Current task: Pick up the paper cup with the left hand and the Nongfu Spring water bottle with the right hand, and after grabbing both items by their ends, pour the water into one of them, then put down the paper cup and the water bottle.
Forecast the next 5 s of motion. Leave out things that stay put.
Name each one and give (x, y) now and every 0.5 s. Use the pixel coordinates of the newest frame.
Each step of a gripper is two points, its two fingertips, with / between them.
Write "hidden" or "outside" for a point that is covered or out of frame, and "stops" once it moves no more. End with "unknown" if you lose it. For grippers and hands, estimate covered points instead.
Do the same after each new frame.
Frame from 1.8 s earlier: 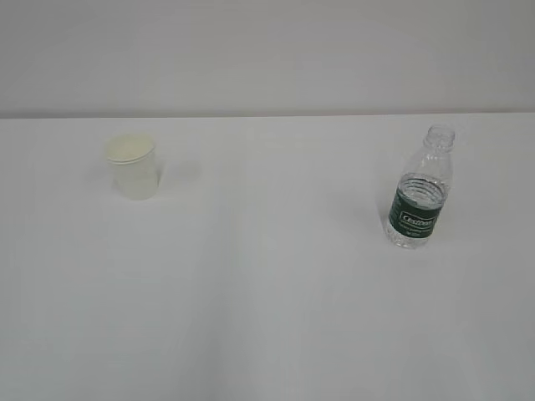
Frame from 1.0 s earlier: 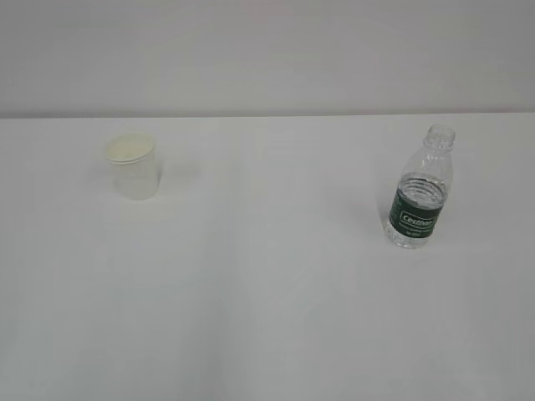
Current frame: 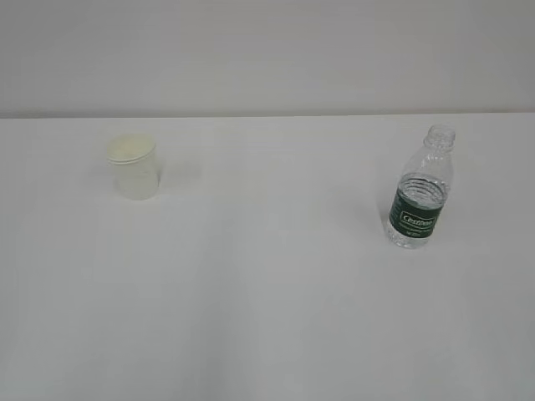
robot's left gripper: outside outside outside outside outside outside outside outside (29, 199)/(74, 205) (44, 200)/(88, 207) (33, 239)/(74, 254)
robot's right gripper: outside outside outside outside outside outside outside (527, 177)/outside (522, 159)/outside (497, 196)/outside (461, 231)/(510, 214)

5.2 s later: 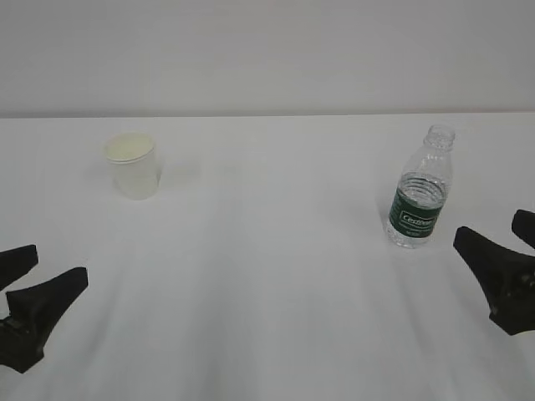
robot's left gripper: (41, 253)/(81, 270) (41, 279)/(81, 292) (32, 254)/(75, 262) (61, 246)/(106, 254) (69, 232)/(114, 238) (80, 224)/(123, 229) (81, 219)/(123, 225) (83, 210)/(125, 215) stops
robot's right gripper: (456, 238)/(504, 220) (447, 289)/(493, 275) (448, 260)/(494, 249) (448, 245)/(496, 235) (426, 246)/(471, 237) (411, 239)/(453, 231) (400, 233)/(441, 226) (395, 225)/(435, 218) (391, 214)/(430, 207) (387, 212)/(426, 205) (381, 215)/(419, 208)

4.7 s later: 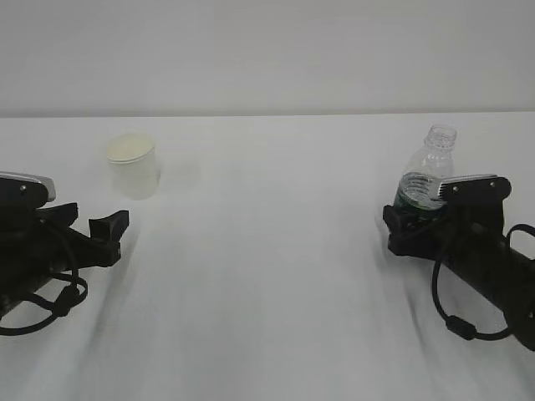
clear water bottle with green label: (420, 191) (421, 191) (423, 190) (415, 188) (407, 187) (407, 181) stops
robot's left gripper: (83, 209)/(125, 214) (83, 209)/(125, 214) (83, 209)/(125, 214) (97, 212)/(137, 216) (108, 206)/(146, 210) (113, 205)/(150, 209) (116, 187)/(152, 190) (120, 175)/(156, 177) (120, 168)/(156, 170) (125, 166)/(160, 167) (128, 167)/(160, 168)
robot's right gripper: (384, 219)/(421, 212) (381, 212)/(418, 206) (384, 211)/(413, 206) (378, 214)/(406, 207) (371, 207)/(398, 198) (369, 201)/(396, 191) stops

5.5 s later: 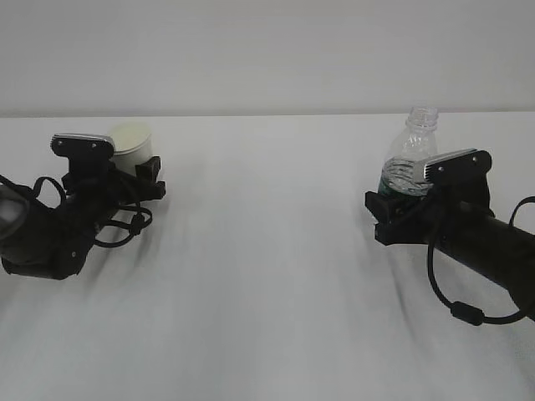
white paper cup: (132, 157) (129, 150) (162, 165) (202, 189) (258, 214) (274, 212) (287, 211) (292, 213) (296, 212) (293, 205) (294, 203)
clear water bottle with green label: (405, 178) (402, 170) (400, 157) (391, 161) (387, 164) (384, 168) (382, 172) (382, 169) (381, 156) (379, 126) (377, 128)
robot's left gripper: (127, 160)/(157, 161) (126, 146)/(156, 152) (175, 169)/(199, 179) (215, 190)/(233, 208) (273, 218)/(291, 242) (297, 209)/(315, 236) (297, 208)/(315, 237) (308, 214)/(326, 244) (307, 211)/(325, 240) (303, 202)/(322, 229) (303, 201)/(322, 228)
robot's right gripper: (366, 203)/(393, 194) (364, 195)/(391, 183) (360, 181)/(386, 167) (348, 193)/(373, 177) (346, 196)/(370, 179) (344, 201)/(366, 182) (344, 207)/(366, 185) (346, 210)/(366, 184) (349, 184)/(369, 157) (350, 157)/(369, 129) (351, 158)/(368, 126)

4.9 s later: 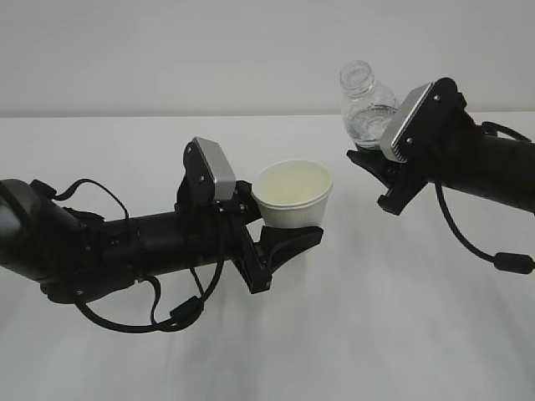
white paper cup: (293, 205) (296, 205) (298, 210) (300, 213) (302, 216) (304, 219) (304, 220) (305, 221) (306, 224) stops
robot's left gripper: (303, 202)/(322, 228) (306, 199)/(325, 226) (309, 207)/(327, 235) (309, 207)/(327, 236) (314, 214)/(330, 245) (315, 213)/(332, 243) (316, 213)/(332, 243) (316, 214)/(332, 244) (318, 220)/(333, 250) stops
robot's right gripper: (350, 157)/(368, 126) (352, 158)/(367, 125) (354, 158)/(366, 122) (351, 151)/(362, 114) (351, 148)/(360, 111) (356, 144)/(363, 107) (357, 134)/(365, 97) (359, 133)/(364, 96) stops

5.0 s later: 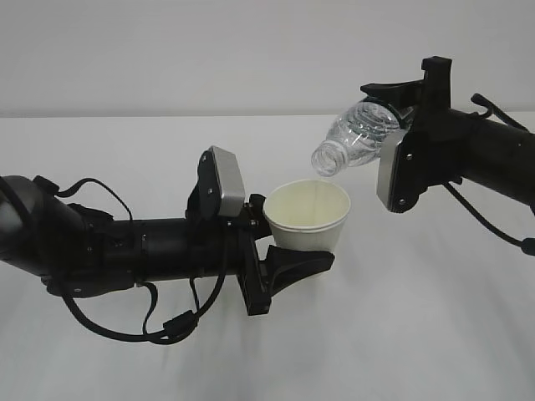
robot's right gripper: (359, 130)/(362, 93) (359, 130)/(362, 94) (359, 130)/(361, 94) (358, 121)/(360, 85) (358, 122)/(359, 86) (357, 123)/(358, 87) (356, 122)/(358, 86) stops

